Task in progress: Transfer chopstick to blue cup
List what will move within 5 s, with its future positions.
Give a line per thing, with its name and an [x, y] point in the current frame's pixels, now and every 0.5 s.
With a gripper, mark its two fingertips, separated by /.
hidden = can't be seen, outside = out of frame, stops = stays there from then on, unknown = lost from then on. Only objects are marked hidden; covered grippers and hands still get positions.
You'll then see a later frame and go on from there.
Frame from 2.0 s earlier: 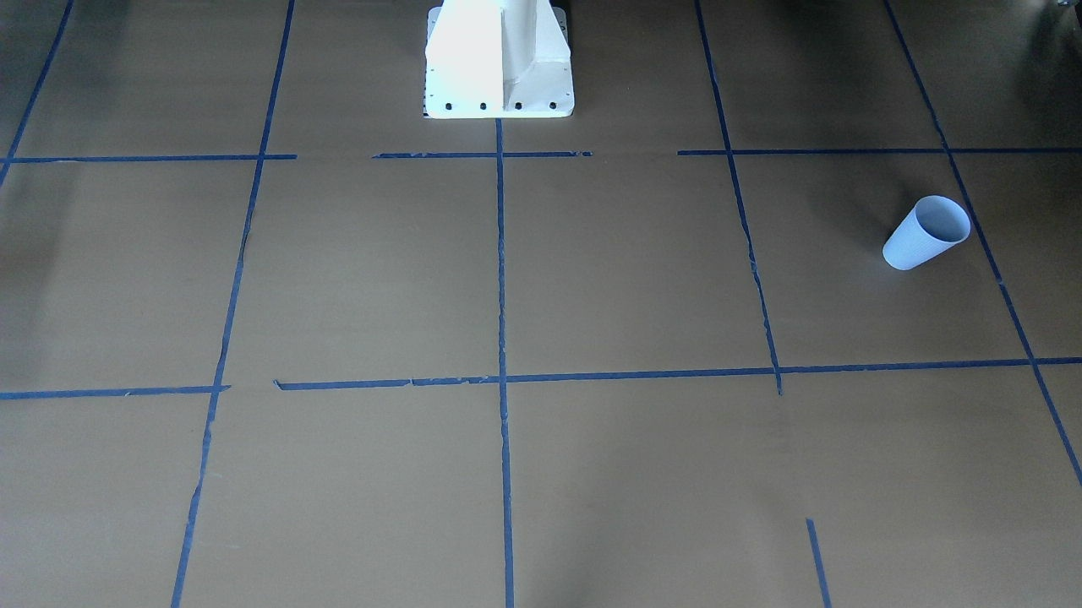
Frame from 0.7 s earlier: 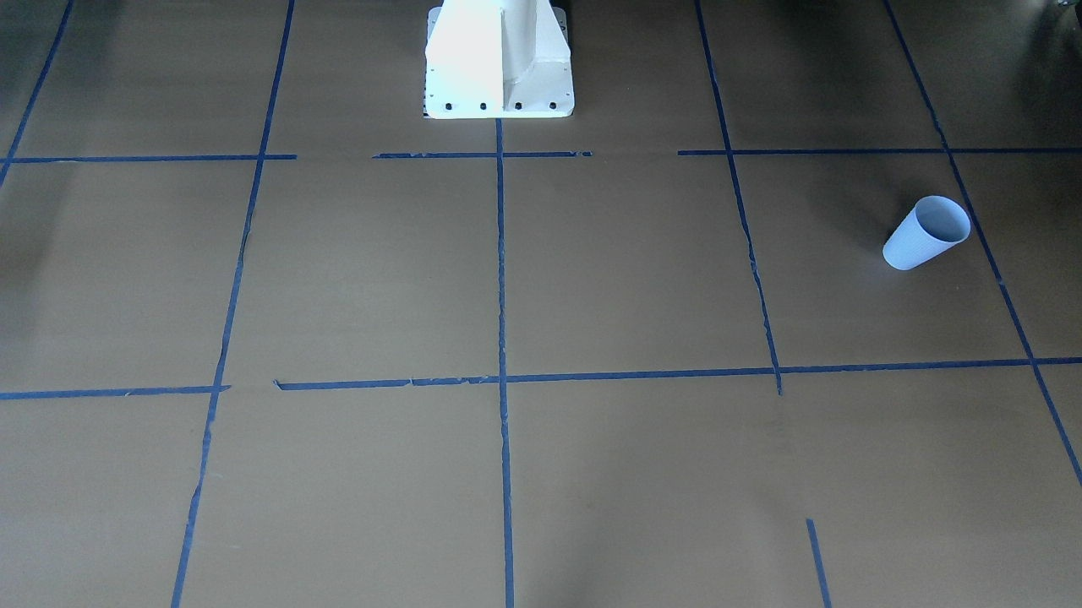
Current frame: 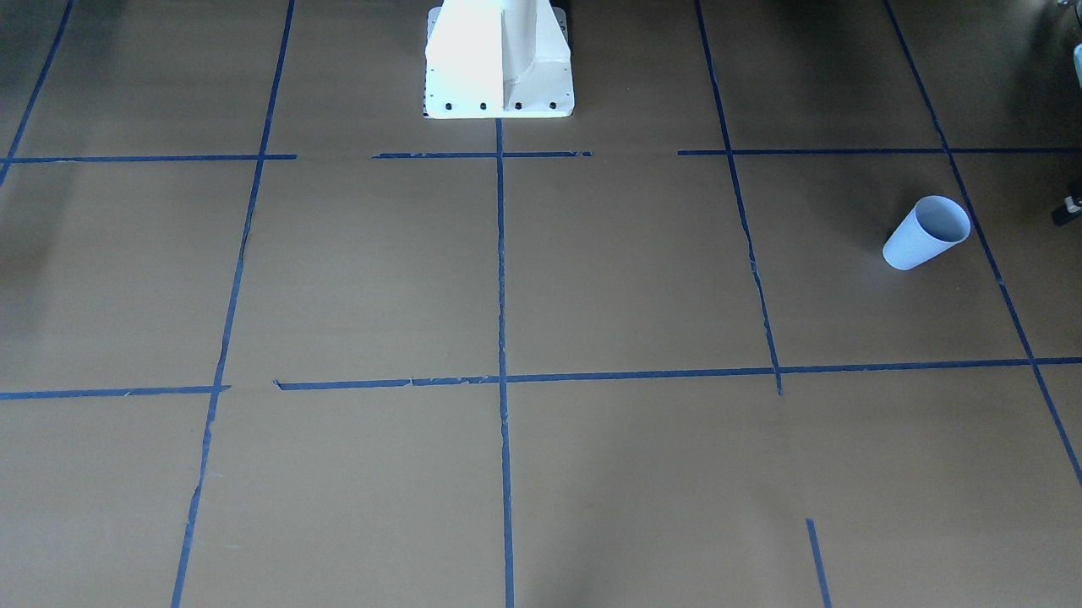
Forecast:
light blue cup: [926, 233] [926, 233] [926, 233] [906, 233] [783, 233] [665, 234] [570, 236] [494, 239] [496, 242] stops
robot's left gripper: outside/[1060, 223] [1032, 243]/[977, 232] [995, 236]/[945, 226] [955, 243]/[943, 240] [879, 258]/[877, 257] [670, 228]/[667, 228] [542, 222]/[539, 222] [519, 235]/[516, 235] [524, 239]/[521, 239] [525, 239]/[519, 240] [547, 227]/[501, 231]

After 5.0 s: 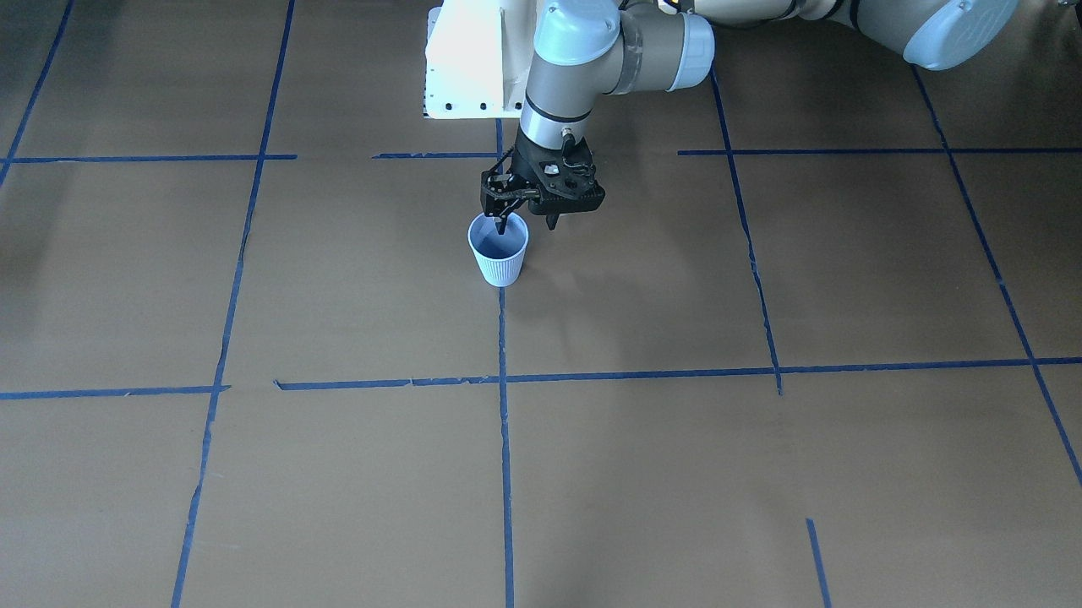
robot's left gripper: [546, 228]/[500, 231] [550, 218]/[502, 221] [564, 212]/[516, 215] [567, 209]/[519, 211] [565, 206]/[517, 208] [564, 203]/[514, 205] [563, 203]/[514, 205] [563, 203]/[513, 204] [566, 195]/[515, 195] [578, 171]/[527, 167] [592, 179]/[540, 176]
robot's right gripper: outside outside outside outside outside outside outside outside outside outside [227, 93]/[222, 92]

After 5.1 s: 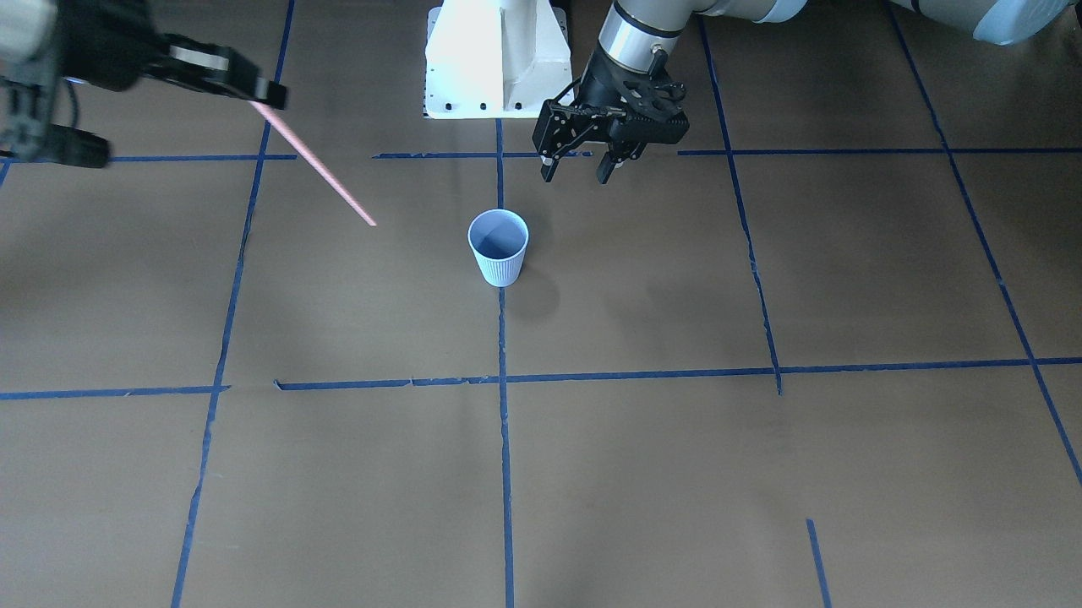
pink chopstick: [313, 162] [386, 183] [459, 204] [472, 230] [468, 241] stops
robot's left gripper: [597, 181]/[546, 179] [626, 179]/[575, 178] [629, 178]/[578, 177] [629, 178]/[577, 177] [641, 182]/[586, 182] [733, 201]/[673, 199] [902, 213]/[835, 203] outside/[1021, 200] outside stops
robot's right gripper: [278, 95]/[273, 95] [431, 130]/[425, 130] [465, 151]/[459, 150] [469, 198]/[462, 197] [455, 198]/[413, 194] [201, 223]/[154, 215] outside outside outside outside outside

